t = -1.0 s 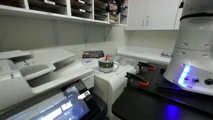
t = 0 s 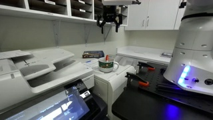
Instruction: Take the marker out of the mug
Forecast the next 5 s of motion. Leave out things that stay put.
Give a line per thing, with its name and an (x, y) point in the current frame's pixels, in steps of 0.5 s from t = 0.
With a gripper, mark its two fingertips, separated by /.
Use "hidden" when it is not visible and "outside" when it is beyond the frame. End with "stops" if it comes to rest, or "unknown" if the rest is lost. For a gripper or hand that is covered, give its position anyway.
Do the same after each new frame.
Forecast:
marker with red cap: (106, 62) (106, 62) (106, 62) (106, 62) (106, 62) (106, 62) (105, 62) (104, 58) (104, 53) (103, 52) (98, 57)
gripper: (115, 32)/(102, 33) (120, 44)/(108, 46) (120, 47)/(108, 49) (116, 51)/(105, 51) (113, 57)/(105, 57) (110, 61)/(102, 61) (107, 63)/(104, 63) (108, 59)/(105, 59) (108, 54)/(106, 53) (107, 50)/(105, 49) (101, 58)/(100, 57)

